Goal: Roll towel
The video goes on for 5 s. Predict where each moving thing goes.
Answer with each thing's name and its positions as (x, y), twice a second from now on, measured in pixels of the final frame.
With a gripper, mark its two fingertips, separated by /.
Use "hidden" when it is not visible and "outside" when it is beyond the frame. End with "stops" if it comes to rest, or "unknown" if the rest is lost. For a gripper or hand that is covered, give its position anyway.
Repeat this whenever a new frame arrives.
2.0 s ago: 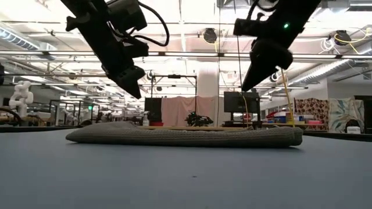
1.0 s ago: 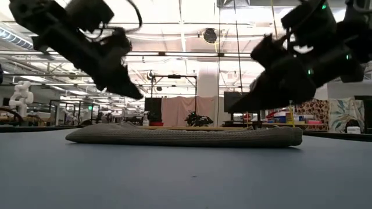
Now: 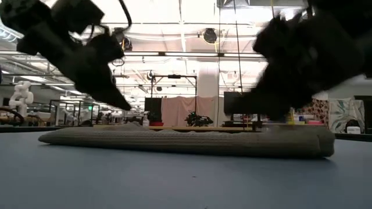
grey waffle-weave towel: (189, 140) (189, 140) (199, 140) (206, 140) (206, 140) (206, 139) (202, 139) (198, 139) (194, 139) (193, 139) (191, 139)
robot's left gripper: (130, 108)/(129, 106) (98, 132)/(96, 132) (121, 132)/(123, 134) (143, 100)/(144, 98) (120, 135)/(119, 135) (135, 137)/(136, 140) (131, 111)/(132, 112) (138, 121)/(137, 121) (126, 123)/(124, 124) (110, 89)/(102, 85) (127, 107)/(104, 108)
robot's right gripper: (227, 118)/(227, 118) (251, 126)/(251, 126) (267, 150)/(267, 150) (263, 112)/(263, 112) (289, 146)/(289, 146) (281, 145)/(281, 145) (260, 100)/(260, 100) (275, 141)/(275, 140) (257, 124)/(257, 124) (304, 116)/(288, 112) (289, 160)/(267, 136)

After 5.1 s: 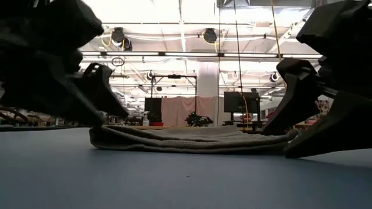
grey waffle-weave towel: (191, 139) (191, 139) (189, 139) (189, 139) (191, 130) (192, 110) (191, 110) (190, 121) (191, 112) (187, 116) (183, 132)
robot's left gripper: (126, 113)/(101, 119) (122, 119)/(96, 129) (122, 119)/(102, 130) (116, 138)/(93, 153) (114, 130)/(113, 131) (103, 81)/(102, 80) (97, 95)/(96, 94) (100, 107)/(98, 105) (73, 85)/(68, 80) (23, 1)/outside (42, 114)/(36, 110)
robot's right gripper: (284, 158)/(265, 136) (275, 165)/(260, 147) (268, 166)/(267, 165) (266, 155)/(266, 155) (267, 147)/(266, 146) (300, 91)/(299, 91) (283, 103)/(283, 103) (279, 119)/(278, 120) (308, 120)/(307, 121) outside (340, 149)/(338, 150)

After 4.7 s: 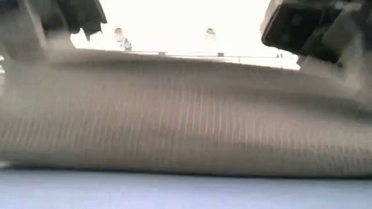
grey waffle-weave towel: (186, 117) (180, 141) (169, 143) (166, 143) (163, 146) (162, 145) (160, 145) (158, 145) (157, 145) stops
robot's left gripper: (23, 54)/(13, 44) (52, 121)/(47, 117) (54, 127)/(50, 123) (52, 135)/(48, 132) (59, 133)/(53, 128) (61, 115)/(28, 84) (64, 50)/(3, 2) (67, 121)/(15, 113) (54, 156)/(6, 159) (50, 159)/(23, 162) (51, 159)/(8, 160)
robot's right gripper: outside (327, 151)/(318, 155) (323, 93)/(295, 102) (304, 116)/(275, 108) (285, 160)/(261, 144) (279, 160)/(259, 148) (277, 156)/(254, 143) (276, 154)/(254, 144) (289, 145)/(263, 130) (307, 122)/(273, 108) (284, 165)/(258, 146)

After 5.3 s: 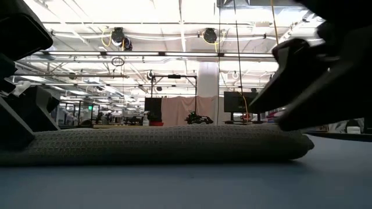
grey waffle-weave towel: (153, 144) (152, 144) (148, 143) (143, 139) (138, 133) (136, 132) (134, 126) (130, 123) (124, 127) (120, 129) (116, 132)
robot's left gripper: (49, 160)/(1, 161) (48, 161)/(1, 162) (53, 147)/(4, 144) (55, 80)/(6, 55) (73, 102)/(35, 91) (86, 128)/(50, 124) (58, 153)/(56, 153) (41, 108)/(40, 107) (33, 131)/(32, 129) (38, 133)/(37, 130) (33, 127)/(16, 103)
robot's right gripper: (276, 127)/(252, 114) (279, 160)/(253, 138) (261, 173)/(249, 163) (247, 155)/(247, 155) (231, 130)/(231, 132) (230, 128)/(230, 129) (233, 120)/(233, 122) (263, 36)/(240, 54) (233, 123)/(215, 108) (214, 141)/(211, 137) (208, 152)/(208, 154)

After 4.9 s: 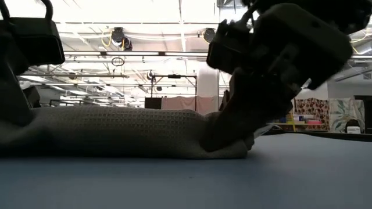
grey waffle-weave towel: (116, 132) (115, 132) (113, 132) (121, 124) (131, 120) (138, 129) (134, 131) (135, 132) (138, 135) (142, 134) (146, 134)
robot's left gripper: (37, 137)/(25, 120) (64, 49)/(21, 2) (72, 111)/(23, 109) (72, 141)/(55, 144) (83, 106)/(82, 105) (90, 127)/(90, 126) (90, 139)/(90, 138) (89, 139)/(89, 138) (98, 139)/(99, 130) (100, 96)/(93, 76) (84, 79)/(59, 73)
robot's right gripper: (207, 152)/(207, 152) (203, 152)/(203, 153) (197, 148)/(198, 149) (198, 148)/(199, 149) (228, 91)/(219, 99) (242, 90)/(219, 81) (208, 126)/(200, 107) (204, 136)/(198, 118) (210, 155)/(209, 144) (212, 161)/(213, 160) (213, 164)/(214, 164)

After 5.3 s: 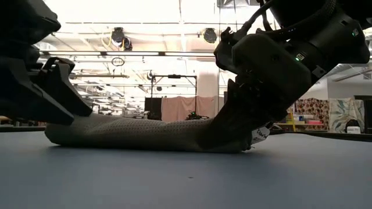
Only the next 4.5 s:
robot's left gripper: (89, 111)/(70, 118) (101, 132)/(81, 142) (91, 147)/(89, 147) (85, 151)/(84, 149) (85, 150)/(84, 147) (93, 149)/(91, 146) (101, 125)/(91, 109) (120, 69)/(103, 56) (114, 111)/(94, 115) (118, 123)/(100, 138)
robot's right gripper: (213, 165)/(214, 164) (213, 165)/(214, 164) (223, 142)/(219, 138) (260, 97)/(238, 80) (210, 139)/(210, 119) (203, 154)/(207, 146) (207, 161)/(208, 160) (204, 170)/(206, 170) (202, 172)/(204, 172) (202, 172)/(204, 173)

